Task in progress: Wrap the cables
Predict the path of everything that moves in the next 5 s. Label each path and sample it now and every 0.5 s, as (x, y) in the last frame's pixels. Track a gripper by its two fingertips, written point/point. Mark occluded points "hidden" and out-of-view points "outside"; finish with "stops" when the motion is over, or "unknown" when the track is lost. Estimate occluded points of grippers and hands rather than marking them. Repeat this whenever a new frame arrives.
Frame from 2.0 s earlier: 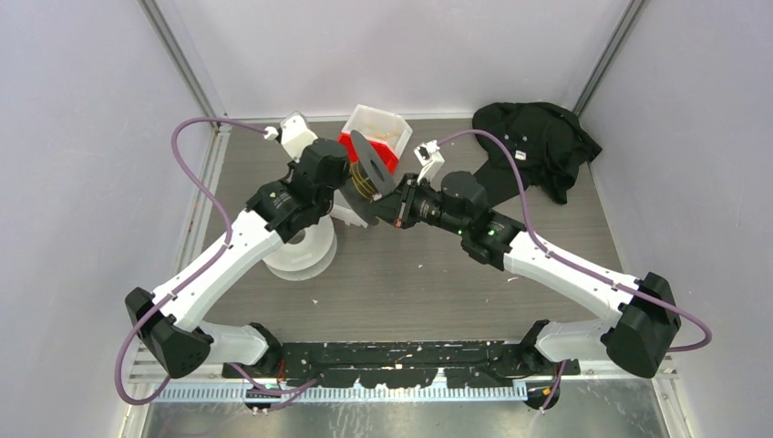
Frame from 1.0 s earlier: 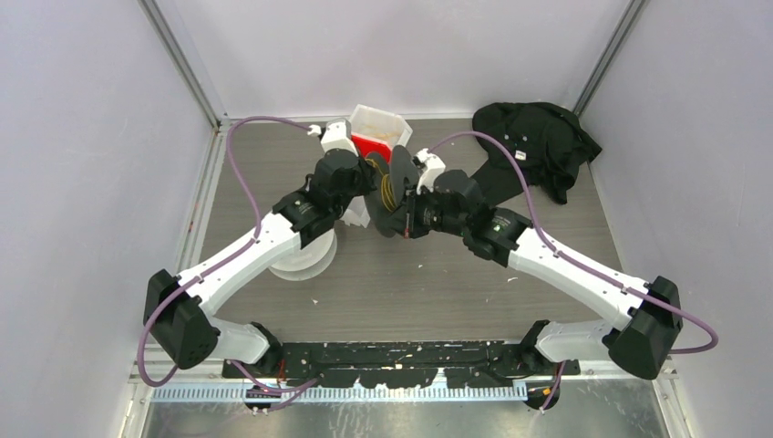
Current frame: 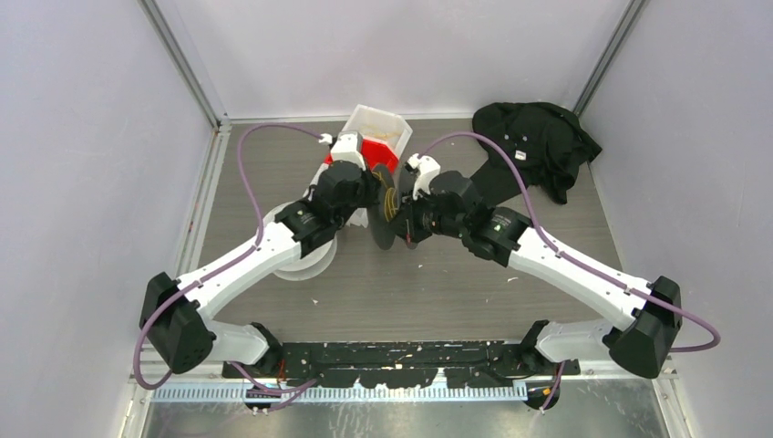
dark grey spool with yellow cable: (393, 206) (398, 220) (405, 226) (417, 226) (424, 222) (422, 219) (416, 217) (408, 209) (402, 206) stops
robot's left gripper: (377, 182)/(379, 182) (382, 198)/(383, 198) (383, 206)/(385, 205) (396, 198)/(397, 198) (400, 203)/(401, 203) (399, 207)/(402, 206) (389, 209)/(406, 201) (384, 211)/(405, 202) (355, 181)/(382, 168) (378, 164)/(403, 157) (389, 179)/(410, 173)
robot's right gripper: (391, 224)/(391, 224) (399, 219)/(399, 219) (397, 220)/(398, 220) (412, 211)/(412, 211) (421, 210)/(422, 210) (420, 212)/(420, 212) (437, 213)/(438, 213) (430, 217)/(430, 217) (423, 207)/(423, 207) stops

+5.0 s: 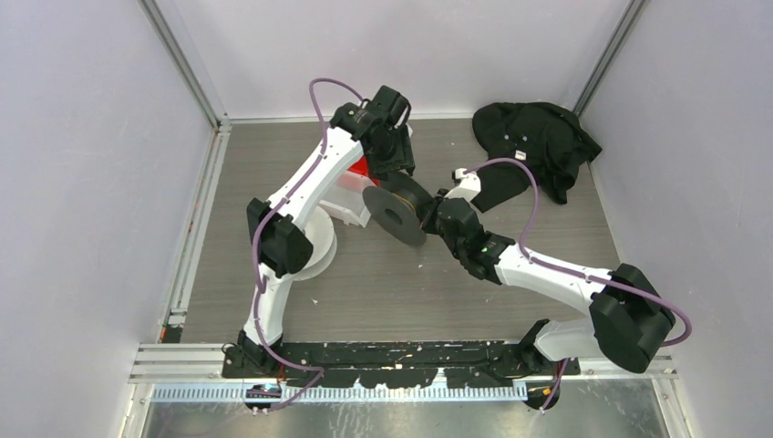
dark grey spool with yellow cable: (400, 207) (400, 208) (400, 208) (400, 208) (400, 209) (401, 211) (406, 211) (455, 210) (446, 206) (437, 202) (437, 203)
robot's left gripper: (389, 179)/(411, 173) (402, 175)/(407, 173) (403, 175)/(408, 173) (405, 176)/(409, 174) (406, 175)/(409, 174) (408, 176)/(410, 175) (422, 180)/(424, 179) (440, 186)/(441, 184) (417, 183)/(418, 182) (410, 182)/(410, 182) (410, 183)/(411, 182)
robot's right gripper: (421, 207)/(421, 207) (418, 208)/(418, 208) (412, 204)/(413, 204) (389, 187)/(400, 189) (388, 183)/(402, 186) (414, 203)/(430, 205) (463, 210)/(488, 217) (483, 207)/(512, 217) (506, 217)/(534, 234) (483, 229)/(500, 243) (478, 219)/(488, 233)

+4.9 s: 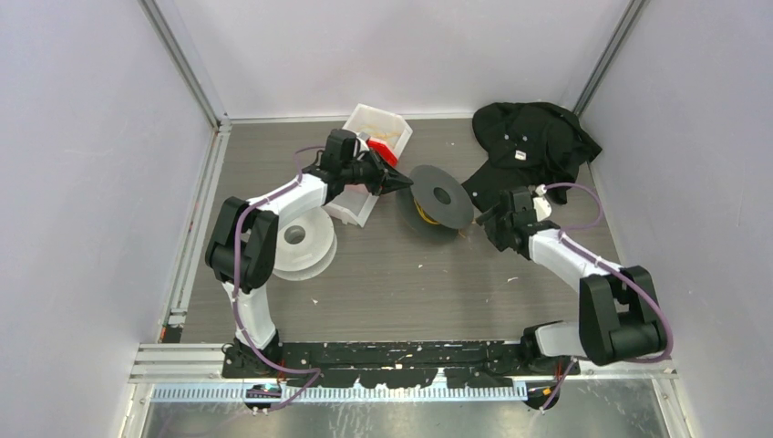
dark grey spool with yellow cable: (437, 203) (437, 203) (438, 206) (441, 214) (439, 221) (433, 228) (429, 230) stops
robot's left gripper: (410, 183)/(411, 182) (411, 184)/(412, 183) (413, 187)/(413, 186) (414, 194)/(415, 193) (418, 191)/(418, 190) (421, 192)/(421, 192) (425, 192)/(426, 191) (425, 183)/(428, 181) (423, 161)/(428, 157) (375, 164)/(384, 163) (314, 198)/(326, 197)
robot's right gripper: (479, 221)/(490, 236) (478, 216)/(481, 221) (480, 212)/(481, 212) (466, 194)/(466, 195) (455, 196)/(455, 196) (451, 211)/(452, 211) (450, 213)/(453, 216) (455, 207)/(462, 212) (479, 194)/(491, 202) (529, 170)/(553, 181) (532, 186)/(558, 201)

